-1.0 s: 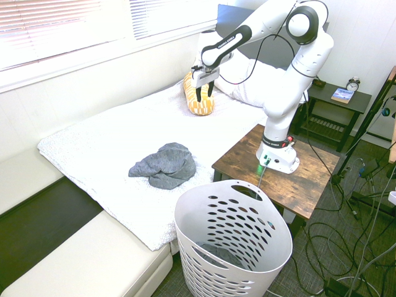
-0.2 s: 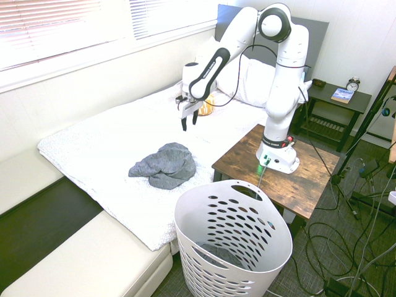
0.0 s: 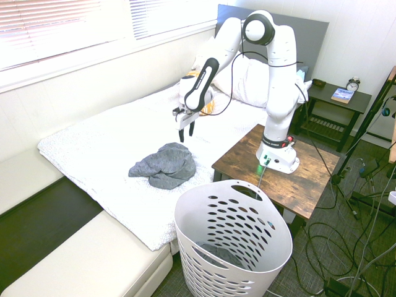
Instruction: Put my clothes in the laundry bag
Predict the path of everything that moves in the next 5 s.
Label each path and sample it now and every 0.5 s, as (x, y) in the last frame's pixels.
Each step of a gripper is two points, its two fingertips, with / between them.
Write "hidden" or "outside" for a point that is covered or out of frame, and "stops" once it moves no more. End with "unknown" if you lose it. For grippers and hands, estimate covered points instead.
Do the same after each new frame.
gray shirt: (166, 166) (166, 166) (166, 167) (165, 168) (166, 168) (166, 168) (165, 168) (162, 159) (184, 154) (242, 162) (255, 192)
robot gripper: (182, 142)/(191, 136) (181, 158)/(188, 152) (182, 168)/(189, 162) (181, 171)/(187, 165) (182, 170)/(185, 167) (182, 171)/(184, 168) (181, 166)/(183, 164) (170, 148)/(172, 146) (194, 139)/(196, 137) (264, 140)/(267, 136) (278, 175)/(281, 171)

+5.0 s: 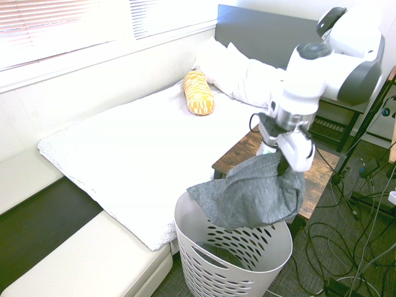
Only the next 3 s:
gray shirt: (255, 192) (249, 220) (228, 221) (208, 224) (209, 238) (216, 253) (216, 253)
robot gripper: (278, 175)/(281, 171) (277, 207)/(278, 202) (262, 205)/(263, 196) (247, 203)/(247, 189) (220, 193)/(221, 180) (198, 161)/(203, 148) (189, 132)/(196, 123)

